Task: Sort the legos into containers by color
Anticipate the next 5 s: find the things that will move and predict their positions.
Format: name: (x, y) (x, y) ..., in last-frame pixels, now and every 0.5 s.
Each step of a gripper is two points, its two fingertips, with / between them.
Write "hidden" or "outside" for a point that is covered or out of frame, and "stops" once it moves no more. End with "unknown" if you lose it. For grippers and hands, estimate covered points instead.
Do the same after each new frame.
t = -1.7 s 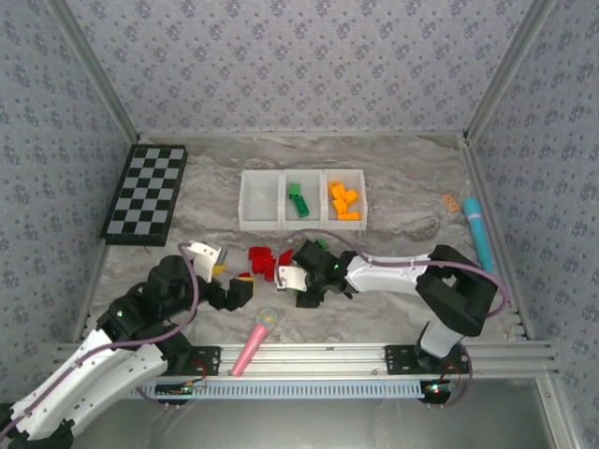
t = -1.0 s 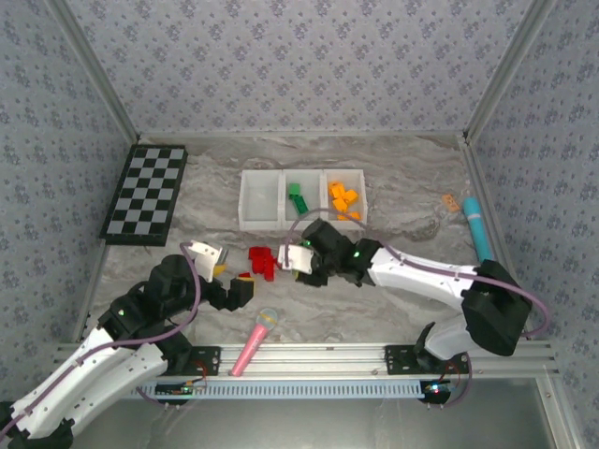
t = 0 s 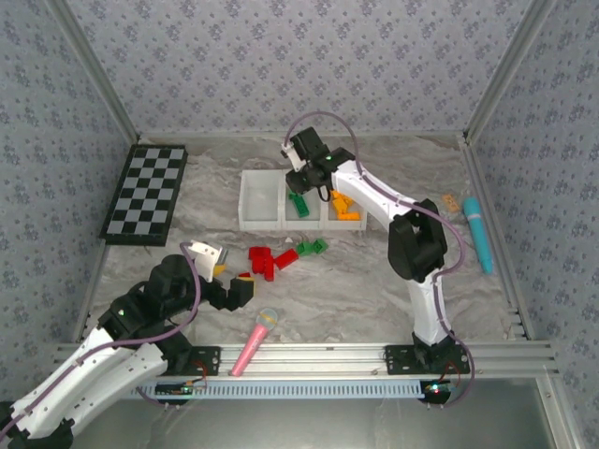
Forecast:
robot's right gripper: (295, 183)/(302, 179) (299, 190)/(312, 184) (303, 189)/(328, 182) (322, 220)/(352, 226) (316, 235)/(339, 249) (316, 234)/(336, 249) (317, 240)/(335, 254) (318, 244)/(327, 250) (322, 232)/(329, 235) (320, 181)/(327, 183) (303, 185)/(311, 185)

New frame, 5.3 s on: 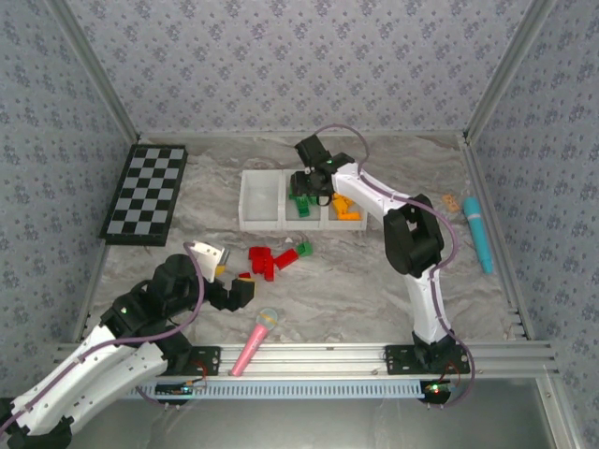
robot's left gripper: (225, 268)/(254, 281) (226, 268)/(254, 282) (246, 271)/(273, 290) (279, 255)/(299, 280) (295, 244)/(311, 266) (296, 243)/(309, 265) (295, 245)/(304, 268) (296, 244)/(301, 269) (300, 240)/(304, 263) (305, 240)/(308, 255) (304, 246)/(305, 251)
robot's right gripper: (299, 189)/(317, 189) (300, 184)/(328, 182) (368, 210)/(403, 209) (391, 232)/(424, 237) (393, 242)/(426, 248) stops

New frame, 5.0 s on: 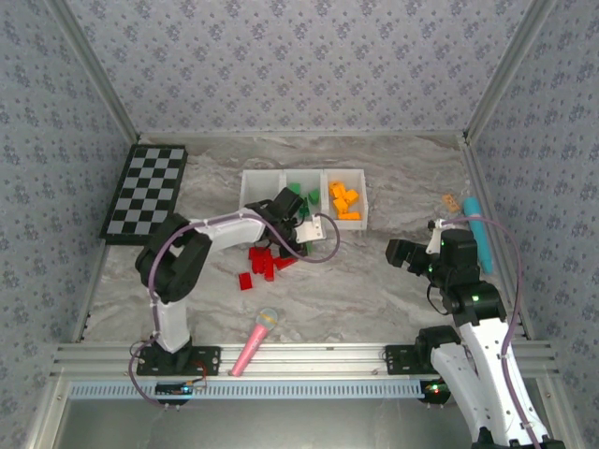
green lego brick: (307, 247) (310, 198) hidden (309, 188) stops
robot's left gripper: (304, 246)/(305, 251) (300, 183)/(304, 189) (303, 175)/(308, 180) (290, 175)/(313, 195) (235, 177)/(269, 185) (209, 267)/(241, 258) (212, 284)/(243, 278) (227, 288)/(254, 284) (231, 290)/(251, 285) (234, 289)/(245, 286) (234, 280)/(244, 278)

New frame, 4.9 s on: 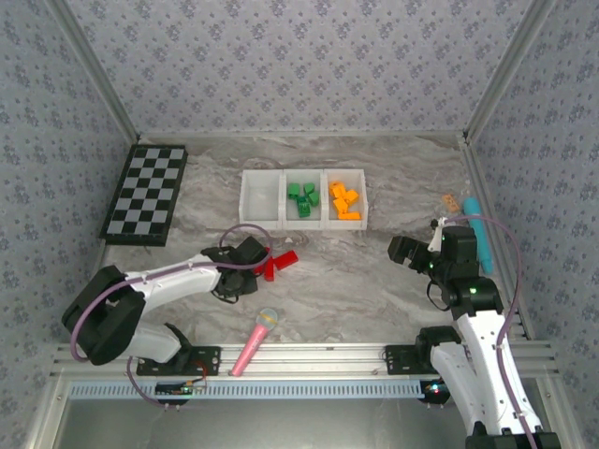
robot's left gripper: (235, 286)/(245, 284) (231, 225)/(243, 223) (249, 201)/(260, 200) (252, 199)/(273, 199) (246, 207)/(272, 207) (247, 261)/(272, 261) (260, 275)/(280, 273) (261, 281)/(278, 279) (265, 278)/(273, 277) (273, 249)/(281, 249) (245, 201)/(253, 200)

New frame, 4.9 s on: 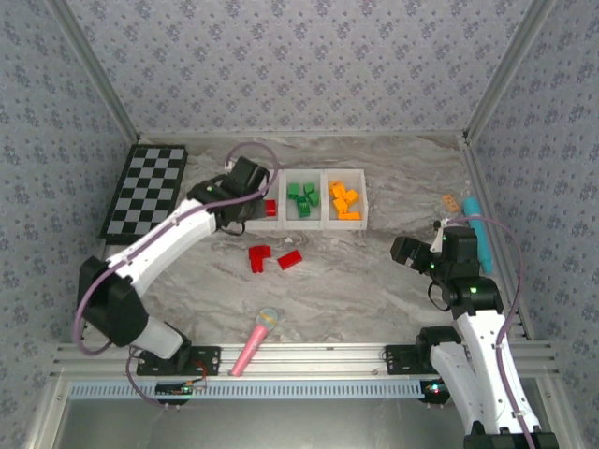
robot's left gripper: (246, 206)/(254, 205) (255, 197)/(262, 197) (261, 188)/(269, 188) (255, 190)/(270, 189) (227, 205)/(254, 204) (227, 254)/(261, 256) (235, 270)/(269, 270) (246, 270)/(269, 268) (250, 265)/(265, 263) (246, 265)/(256, 263) (234, 212)/(245, 210)

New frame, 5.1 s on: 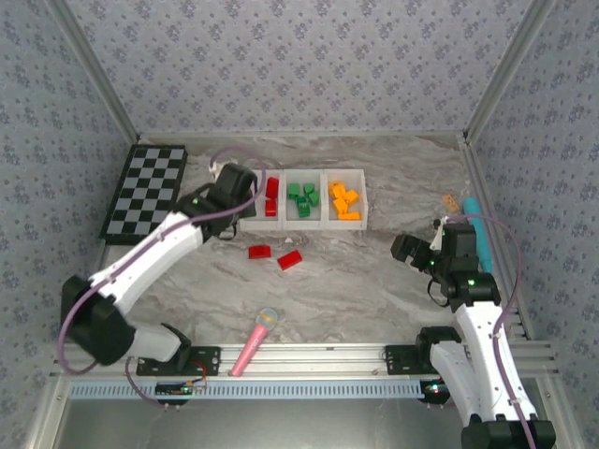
robot's left gripper: (232, 201)/(243, 199) (251, 188)/(261, 187) (251, 192)/(265, 191) (245, 184)/(271, 182) (233, 216)/(268, 218) (275, 251)/(305, 268) (283, 252)/(308, 270) (276, 250)/(296, 265) (284, 260)/(293, 268) (274, 248)/(282, 253) (237, 207)/(247, 206)

